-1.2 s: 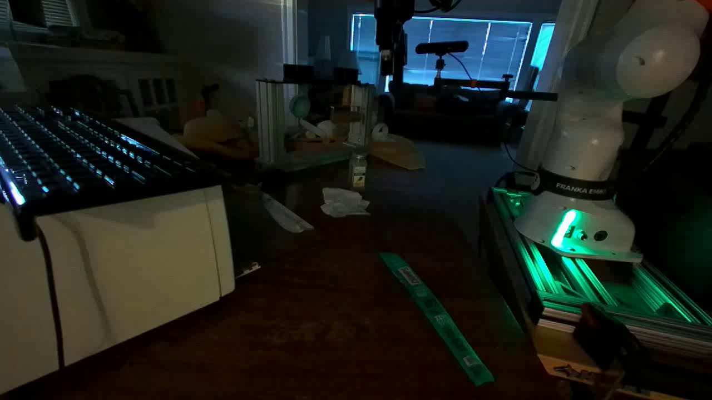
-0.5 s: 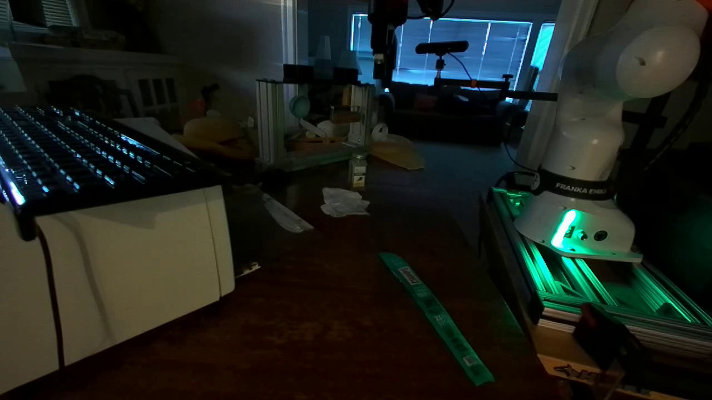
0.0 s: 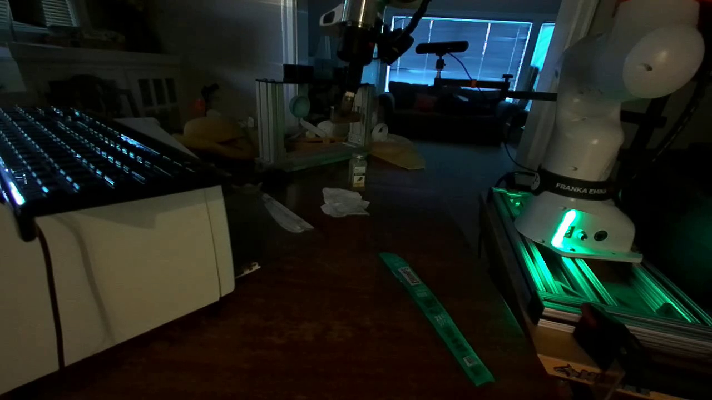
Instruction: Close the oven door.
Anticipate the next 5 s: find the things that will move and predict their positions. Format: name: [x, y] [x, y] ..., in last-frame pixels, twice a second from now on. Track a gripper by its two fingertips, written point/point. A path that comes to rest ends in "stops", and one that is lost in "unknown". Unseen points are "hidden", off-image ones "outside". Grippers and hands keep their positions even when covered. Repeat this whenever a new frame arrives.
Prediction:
glass oven door: [256, 230] [256, 230] [256, 230] [256, 230] [256, 230] [256, 230] [256, 230] [256, 230] [253, 221] [244, 206] [236, 199]
gripper: [340, 118]/[346, 115] [312, 135]/[322, 140] [309, 141]/[321, 145] [302, 166]/[313, 169] [292, 183]/[294, 185] [282, 195]/[282, 195] [272, 200]/[273, 200] [269, 200]/[269, 201] [263, 191]/[263, 191] [242, 164]/[242, 164] [229, 148]/[229, 149]

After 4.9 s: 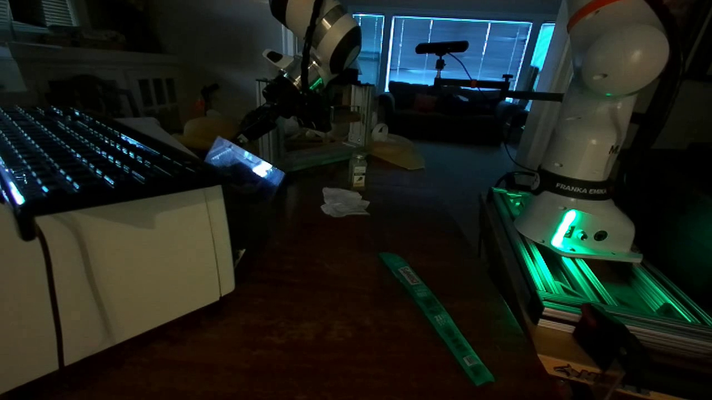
glass oven door: [238, 200] [232, 196] [229, 195] [223, 194] [211, 192] [204, 192] stops
gripper: [231, 151]/[231, 151] [223, 142]/[224, 142] [214, 134]/[214, 134] [207, 132]/[207, 132] [190, 134]/[190, 134] [175, 138]/[175, 138] [171, 138]/[171, 138] [193, 139]/[194, 141] [255, 137]/[255, 140] [313, 153]/[311, 157] [320, 125]/[315, 129]

